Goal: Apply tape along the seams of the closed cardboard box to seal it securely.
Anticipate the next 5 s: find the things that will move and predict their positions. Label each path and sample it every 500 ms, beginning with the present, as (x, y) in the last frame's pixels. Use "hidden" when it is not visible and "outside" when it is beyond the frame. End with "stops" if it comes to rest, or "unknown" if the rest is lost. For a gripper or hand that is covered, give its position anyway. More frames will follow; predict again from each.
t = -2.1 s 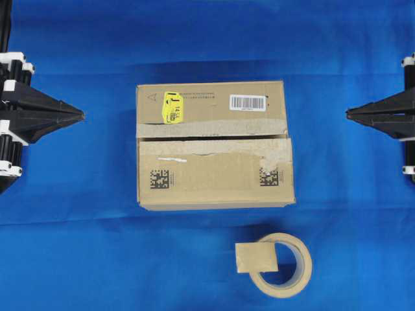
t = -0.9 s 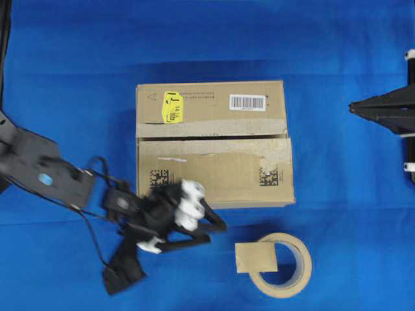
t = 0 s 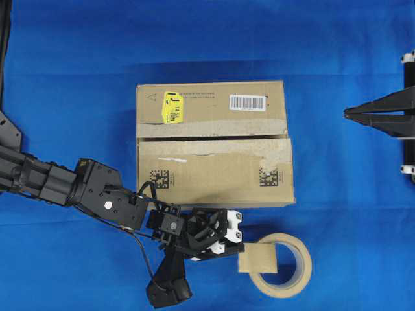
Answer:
piece of tan tape: (257, 258) (258, 260) (251, 236) (224, 147) (213, 130) (211, 130) (210, 131) (210, 133) (209, 136) stops
robot's left gripper: (236, 250) (238, 250) (226, 225) (193, 123) (189, 123) (186, 127) (182, 133) (182, 135) (182, 138) stops
robot's right gripper: (368, 117) (368, 117) (368, 117) (367, 117) (364, 119) (358, 120) (328, 121) (271, 120) (237, 124) (227, 132) (224, 139)

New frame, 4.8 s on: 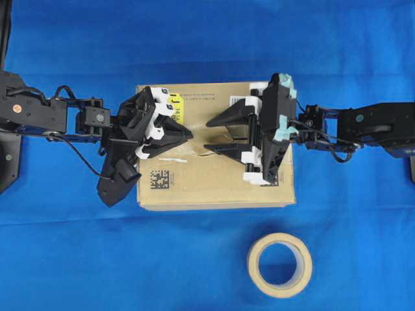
robot's left gripper: (181, 139) (181, 140) (179, 140) (184, 133) (187, 136) (181, 137) (181, 139) (178, 140) (176, 139) (194, 126) (191, 126)

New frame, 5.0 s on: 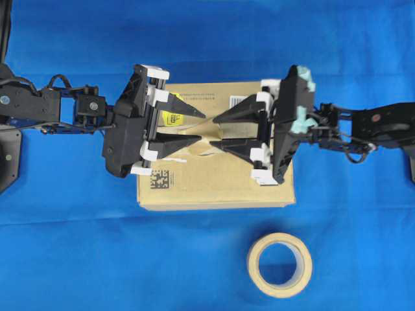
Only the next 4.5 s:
robot's left gripper: (191, 126) (189, 128) (196, 132) (188, 138) (173, 138) (191, 144) (189, 155) (173, 158) (169, 152) (109, 128)
robot's right gripper: (232, 133) (228, 123) (217, 123) (218, 134) (231, 134) (224, 138) (222, 146) (239, 151) (247, 146) (317, 131)

